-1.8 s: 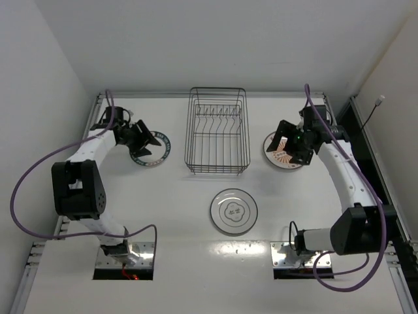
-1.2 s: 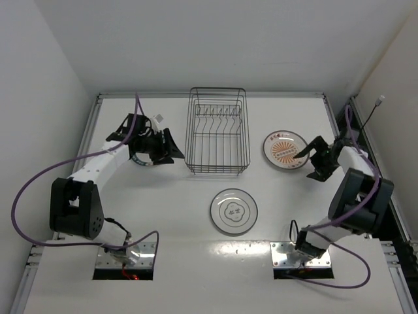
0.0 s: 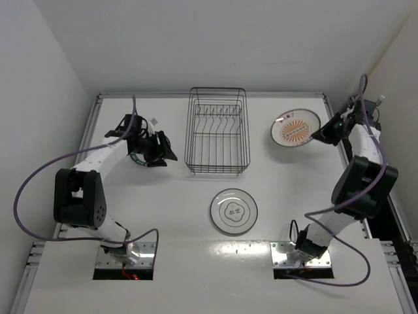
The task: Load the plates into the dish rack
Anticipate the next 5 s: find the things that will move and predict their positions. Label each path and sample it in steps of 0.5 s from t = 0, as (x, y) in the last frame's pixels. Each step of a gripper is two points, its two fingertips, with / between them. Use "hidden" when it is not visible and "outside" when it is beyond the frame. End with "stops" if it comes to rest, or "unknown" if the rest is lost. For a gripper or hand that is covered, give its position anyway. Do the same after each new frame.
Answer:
orange sunburst plate: (295, 128) (266, 113) (249, 103) (251, 100) (240, 100) (241, 103) (239, 104) (237, 105) (236, 106) stops
robot's left gripper: (168, 164)/(176, 159) (166, 164)/(174, 160) (163, 166)/(172, 162) (161, 166)/(170, 162) (151, 166)/(161, 162) (148, 166)/(158, 162) (146, 166)/(156, 162) (142, 166)/(152, 162) (136, 165)/(146, 160) (134, 166)/(145, 161) (136, 161)/(146, 156)
robot's right gripper: (312, 135)/(312, 135) (284, 103)/(284, 103) (264, 104)/(264, 104) (264, 102)/(264, 102) (253, 101)/(253, 101) (256, 102)/(256, 102) (252, 102)/(252, 102) (247, 102)/(247, 102) (242, 107)/(242, 107) (240, 118)/(240, 118) (238, 126)/(244, 126)

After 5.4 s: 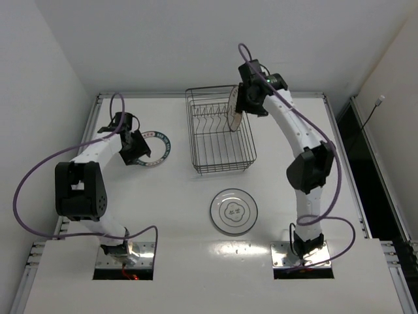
green-rimmed plate: (150, 148) (151, 148) (154, 147) (160, 145) (176, 137) (190, 135) (200, 134) (222, 102) (236, 96) (234, 103) (232, 107)
robot's left gripper: (139, 162)/(148, 157) (137, 171)/(143, 164) (145, 160)/(146, 157) (145, 153)/(145, 153) (162, 149)/(162, 149) (178, 146)/(178, 146) (183, 149)/(183, 147) (170, 157)/(173, 154) (166, 163)/(169, 160) (163, 170)/(167, 167) (163, 170)/(167, 167)
robot's right gripper: (243, 113)/(256, 115) (250, 132)/(267, 134) (255, 134)/(272, 136) (244, 138)/(259, 141) (213, 133)/(221, 140) (207, 135)/(214, 142) (206, 135)/(206, 136) (232, 75)/(233, 75) (244, 98)/(245, 98) (239, 103)/(240, 103) (232, 111)/(237, 110)

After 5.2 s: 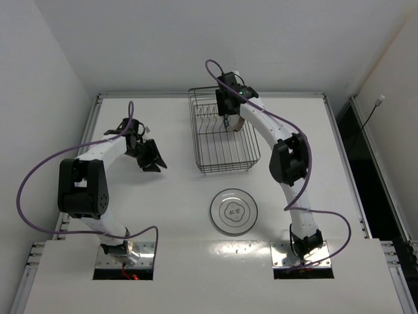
white plate with black outline: (234, 211) (234, 211) (234, 211) (233, 209) (244, 189) (263, 129) (238, 99) (231, 97) (226, 107) (228, 109) (229, 111)
robot's left gripper: (162, 170)/(166, 167) (162, 167)/(166, 164) (166, 170)/(170, 168) (160, 179)/(164, 176) (148, 179)/(151, 176) (144, 178)/(148, 175) (146, 173)/(150, 171) (149, 175)/(153, 173) (148, 171)/(152, 168) (146, 168)/(150, 166) (147, 166)/(151, 164)
robot's right gripper: (228, 111)/(241, 109) (250, 133)/(269, 135) (248, 207)/(260, 214) (246, 217)/(248, 220) (261, 195)/(261, 195) (288, 135)/(288, 135) (247, 101)/(247, 101) (242, 97)/(242, 97) (235, 104)/(235, 104) (227, 123)/(237, 123) (235, 108)/(259, 111)

